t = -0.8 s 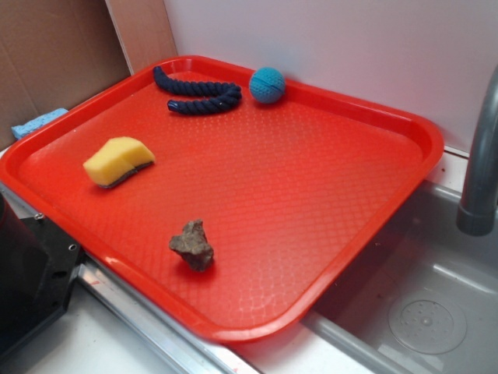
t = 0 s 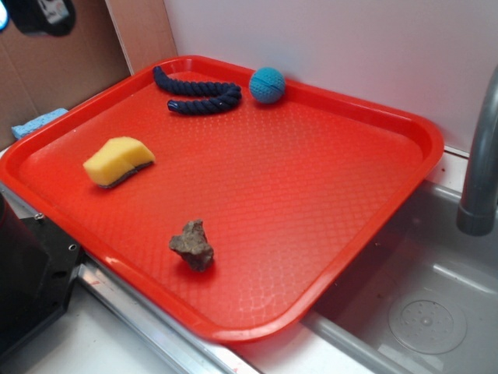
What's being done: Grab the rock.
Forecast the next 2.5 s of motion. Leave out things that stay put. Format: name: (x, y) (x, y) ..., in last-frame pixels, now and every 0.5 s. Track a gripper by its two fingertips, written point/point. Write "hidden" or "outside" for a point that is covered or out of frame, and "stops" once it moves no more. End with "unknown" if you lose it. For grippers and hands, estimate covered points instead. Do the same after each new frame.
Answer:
brown rock: (192, 246) (192, 246) (192, 246) (192, 246) (187, 246) (173, 246)
robot's right gripper: (3, 26)/(54, 28) (58, 101)/(118, 97) (121, 174)/(187, 170) (168, 232)/(234, 235) (186, 257)/(245, 261) (184, 261)/(238, 262)

